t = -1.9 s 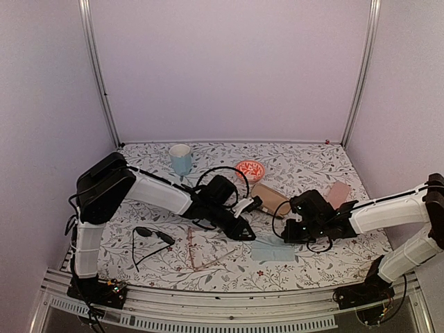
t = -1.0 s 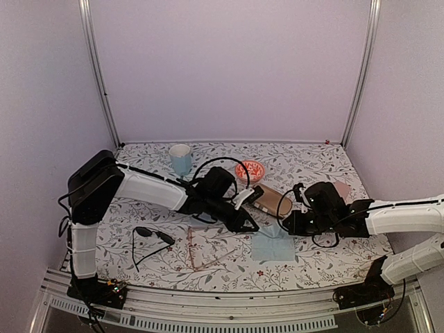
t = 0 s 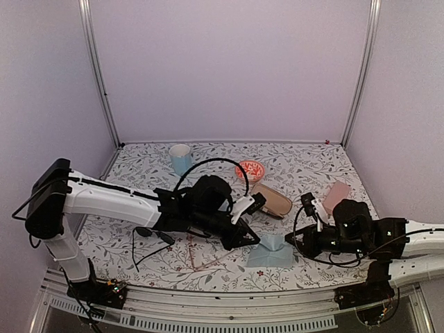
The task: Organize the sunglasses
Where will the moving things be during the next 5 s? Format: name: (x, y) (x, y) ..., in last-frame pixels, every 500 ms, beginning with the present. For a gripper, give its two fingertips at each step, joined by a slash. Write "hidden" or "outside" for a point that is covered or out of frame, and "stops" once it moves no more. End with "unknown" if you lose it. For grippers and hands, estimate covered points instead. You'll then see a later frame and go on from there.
robot's left gripper: (258, 241)/(259, 241) (258, 247)/(258, 247) (260, 232)/(260, 233) (259, 228)/(259, 228) (258, 227)/(258, 227) (255, 233)/(255, 233) (252, 242)/(252, 242) (252, 248)/(252, 249) (252, 248)/(253, 248) (251, 250)/(251, 250) (251, 250)/(251, 251)
robot's right gripper: (286, 237)/(286, 237) (292, 243)/(292, 243) (297, 237)/(297, 237) (295, 229)/(295, 229) (287, 229)/(288, 229) (285, 234)/(285, 234) (285, 244)/(285, 244) (286, 249)/(286, 249) (286, 251)/(286, 251) (286, 253)/(286, 253) (285, 255)/(286, 255)

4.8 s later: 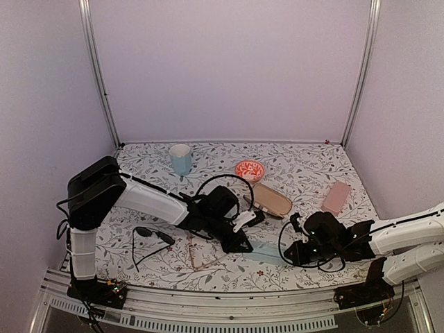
robot's left gripper: (251, 250)/(251, 251) (250, 250)/(251, 253) (248, 251)/(251, 256) (246, 244)/(250, 252) (246, 242)/(251, 249) (245, 243)/(250, 252) (241, 243)/(246, 253) (242, 240)/(247, 249) (245, 239)/(250, 246) (248, 237)/(252, 244) (250, 239)/(252, 243)
robot's right gripper: (285, 254)/(286, 254) (285, 257)/(286, 257) (284, 260)/(288, 259) (289, 251)/(297, 251) (290, 248)/(300, 248) (289, 248)/(298, 248) (287, 249)/(297, 249) (286, 247)/(294, 247) (285, 247)/(291, 247) stops

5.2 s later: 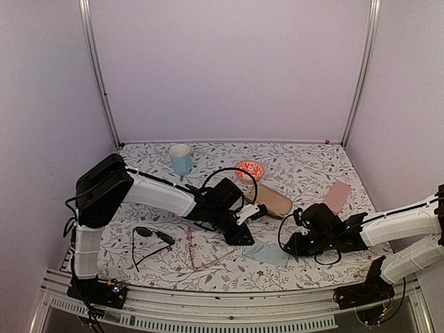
light blue cleaning cloth: (267, 253) (267, 250) (267, 248) (266, 233) (265, 218) (264, 205) stops
robot's left gripper: (251, 240)/(252, 243) (251, 241)/(251, 241) (252, 236)/(253, 236) (251, 220)/(251, 220) (251, 192)/(251, 192) (253, 191)/(253, 191) stops
robot's right gripper: (285, 248)/(290, 248) (287, 247)/(288, 247) (287, 243)/(287, 243) (282, 228)/(282, 228) (280, 208)/(280, 208) (282, 201)/(282, 201) (281, 203)/(281, 203) stops

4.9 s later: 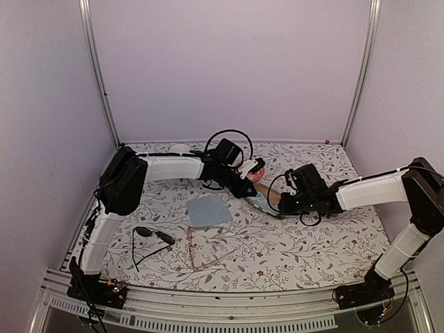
robot's left gripper: (254, 194)/(255, 194) (254, 196)/(254, 197) (254, 196)/(254, 197) (251, 195)/(255, 198) (248, 193)/(253, 199) (243, 206)/(248, 211) (241, 207)/(247, 212) (243, 204)/(249, 209) (242, 198)/(249, 204) (242, 196)/(249, 202) (255, 197)/(260, 202)
robot's right gripper: (280, 205)/(281, 205) (280, 207)/(281, 207) (279, 208)/(280, 208) (278, 207)/(282, 207) (278, 202)/(286, 203) (281, 213)/(288, 213) (283, 217)/(288, 217) (281, 217)/(286, 218) (279, 200)/(285, 201) (275, 195)/(281, 195) (279, 210)/(285, 210)

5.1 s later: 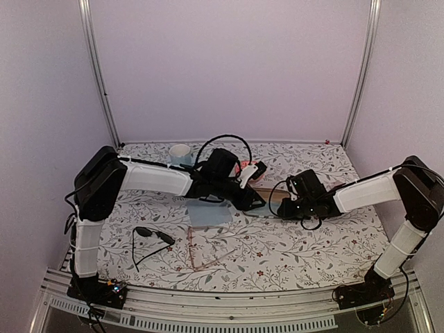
robot's left gripper: (259, 199)/(264, 204) (262, 207)/(267, 213) (258, 210)/(263, 216) (258, 205)/(263, 211) (256, 205)/(263, 211) (255, 206)/(262, 212) (256, 208)/(263, 213) (257, 203)/(264, 208) (242, 203)/(250, 209) (215, 198)/(224, 203) (208, 217)/(217, 223)

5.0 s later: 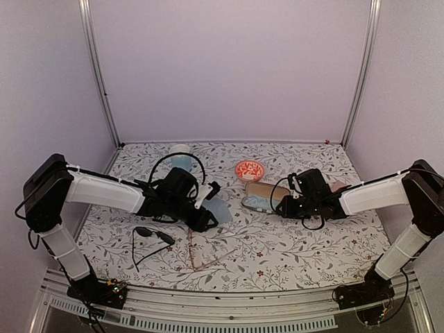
clear pink-framed glasses: (205, 248) (205, 248) (205, 251) (206, 255) (208, 256) (208, 257) (215, 257) (225, 245) (230, 229) (232, 224) (232, 223)
robot's left gripper: (209, 218)/(217, 225) (207, 223)/(215, 230) (211, 228)/(216, 233) (213, 231)/(215, 234) (213, 226)/(220, 235) (218, 233)/(223, 241) (219, 237)/(220, 238) (223, 219)/(224, 219) (228, 198)/(228, 198) stops
robot's right gripper: (277, 208)/(284, 209) (278, 203)/(285, 204) (279, 197)/(287, 198) (279, 196)/(286, 197) (277, 198)/(285, 199) (276, 199)/(283, 200) (276, 198)/(283, 199) (253, 209)/(265, 208) (243, 222)/(255, 220) (237, 228)/(252, 225) (238, 226)/(262, 221)

